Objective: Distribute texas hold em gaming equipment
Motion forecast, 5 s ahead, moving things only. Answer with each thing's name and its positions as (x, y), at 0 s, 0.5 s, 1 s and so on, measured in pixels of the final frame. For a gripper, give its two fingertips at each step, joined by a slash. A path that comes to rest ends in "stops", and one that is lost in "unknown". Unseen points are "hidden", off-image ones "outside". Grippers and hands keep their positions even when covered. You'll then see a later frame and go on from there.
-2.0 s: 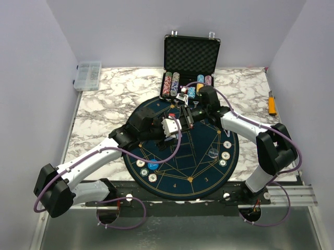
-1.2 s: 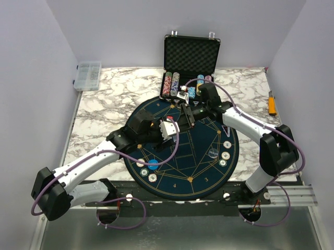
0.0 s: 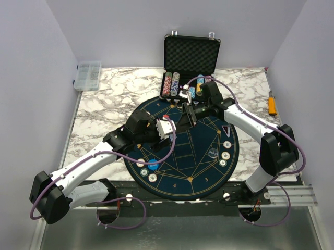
blue-backed playing card: hidden (169, 136) (169, 136) (170, 136) (172, 141) (174, 149) (172, 166) (168, 184) stops
deck of blue-backed cards: (167, 136) (167, 136) (166, 137) (165, 136) (159, 132) (150, 127) (141, 122) (135, 125) (134, 126) (136, 128) (141, 133)
left gripper: (169, 135)/(168, 141) (169, 135)/(168, 141) (168, 136)/(166, 143) (167, 134)/(166, 141) (160, 131)/(159, 137) (152, 126)/(151, 132) (143, 122)/(142, 128) (136, 125)/(135, 131) (134, 126)/(133, 132) (136, 128)/(135, 134) (141, 133)/(140, 139)
right gripper: (175, 128)/(176, 132) (172, 129)/(173, 133) (174, 132)/(174, 133) (174, 132)/(175, 133) (176, 138)/(177, 140) (178, 147)/(179, 148) (176, 164)/(177, 165) (172, 180)/(173, 181) (168, 182)/(170, 184) (166, 161)/(169, 165) (158, 143)/(161, 148)

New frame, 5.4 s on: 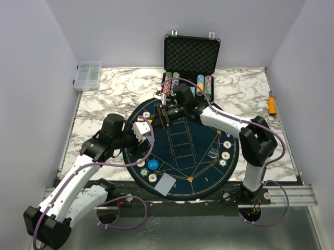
blue-backed playing card: hidden (149, 136) (150, 134) (154, 130) (156, 129) (150, 136) (141, 139) (139, 140) stops
deck of blue-backed cards: (146, 139) (146, 139) (145, 138) (143, 137) (136, 129) (127, 119) (125, 118) (124, 118) (125, 118) (136, 123) (149, 128)
left gripper: (147, 138)/(146, 144) (147, 138)/(146, 144) (146, 138)/(145, 144) (144, 137)/(143, 143) (137, 130)/(136, 135) (129, 120)/(127, 126) (126, 118)/(125, 125) (126, 118)/(125, 124) (126, 118)/(125, 124) (137, 124)/(136, 130) (149, 129)/(148, 135)
right gripper: (151, 127)/(153, 133) (153, 128)/(155, 133) (153, 131)/(155, 133) (156, 130)/(157, 132) (159, 130)/(160, 131) (151, 136)/(152, 138) (142, 140)/(143, 141) (138, 138)/(146, 139) (144, 133)/(153, 134) (158, 119)/(163, 122) (159, 119)/(162, 123)

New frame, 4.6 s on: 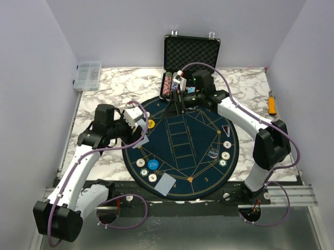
blue-backed playing card: hidden hidden hidden (161, 126) (165, 125) (183, 122) (210, 119) (216, 119) (214, 142) (213, 163) (213, 173)
deck of blue-backed cards: (139, 124) (152, 129) (155, 130) (154, 130) stops
left gripper: (139, 126)/(138, 131) (152, 130)/(151, 135) stops
right gripper: (161, 116)/(165, 119) (158, 120)/(161, 124) (158, 123)/(160, 127) (164, 123)/(165, 125) (166, 125)/(167, 126) (185, 121)/(186, 123) (211, 119)/(212, 120) (217, 117)/(218, 119) (216, 141)/(217, 142) (215, 161)/(217, 162) (214, 171)/(216, 172)

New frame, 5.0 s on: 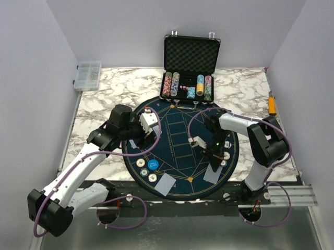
blue-backed playing card: (213, 173) (205, 158) (204, 152) (201, 147) (202, 144) (207, 143) stops
right gripper: (214, 171)/(216, 172) (206, 157)/(207, 158) (205, 149)/(207, 151) (203, 144)/(204, 145) (204, 141)/(205, 142) (209, 141)/(210, 141) (211, 140)/(215, 140) (212, 139)/(219, 138) (191, 116)/(197, 118) (167, 126)/(171, 128) (160, 126)/(164, 129)

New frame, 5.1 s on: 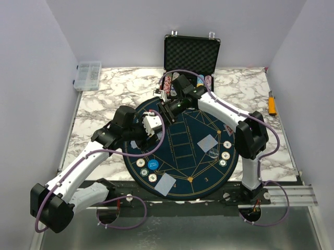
blue-backed playing card: hidden (158, 132) (158, 132) (172, 121) (173, 148) (169, 178) (165, 182) stops
deck of blue-backed cards: (154, 133) (154, 134) (154, 134) (151, 133) (142, 124) (136, 120) (135, 119) (136, 120) (139, 125) (146, 131) (148, 133)
left gripper: (155, 133)/(154, 139) (154, 134)/(153, 140) (154, 134)/(153, 140) (152, 134)/(151, 140) (143, 124)/(142, 130) (138, 120)/(137, 126) (137, 120)/(136, 126) (138, 121)/(137, 127) (141, 125)/(140, 131) (147, 132)/(146, 138) (149, 134)/(148, 140)
right gripper: (159, 126)/(162, 129) (161, 127)/(162, 129) (161, 128)/(162, 129) (177, 120)/(178, 121) (177, 145)/(178, 146) (172, 174)/(174, 176) (168, 177)/(170, 178) (166, 171)/(171, 171) (168, 138)/(179, 137) (157, 127)/(161, 131) (153, 125)/(156, 130)

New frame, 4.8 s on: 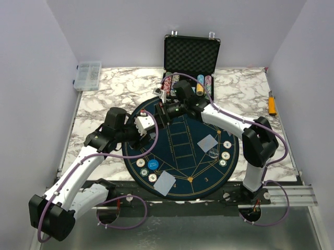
blue-backed playing card: hidden hidden (152, 131) (154, 130) (165, 121) (157, 126) (143, 136) (139, 140) stops
deck of blue-backed cards: (148, 133) (148, 133) (148, 133) (148, 134) (143, 129) (138, 122) (133, 115) (132, 114) (134, 115) (148, 129) (154, 133)
left gripper: (149, 134)/(148, 140) (149, 134)/(148, 140) (148, 134)/(147, 140) (148, 134)/(147, 140) (144, 130)/(143, 136) (139, 123)/(137, 129) (134, 117)/(133, 123) (133, 115)/(132, 121) (136, 117)/(134, 122) (148, 130)/(147, 136) (154, 133)/(153, 139)
right gripper: (153, 124)/(156, 130) (153, 126)/(156, 130) (156, 126)/(158, 130) (157, 128)/(158, 131) (166, 122)/(168, 123) (159, 126)/(160, 128) (144, 136)/(145, 137) (138, 139)/(147, 137) (147, 127)/(156, 129) (157, 124)/(162, 128) (159, 125)/(162, 129)

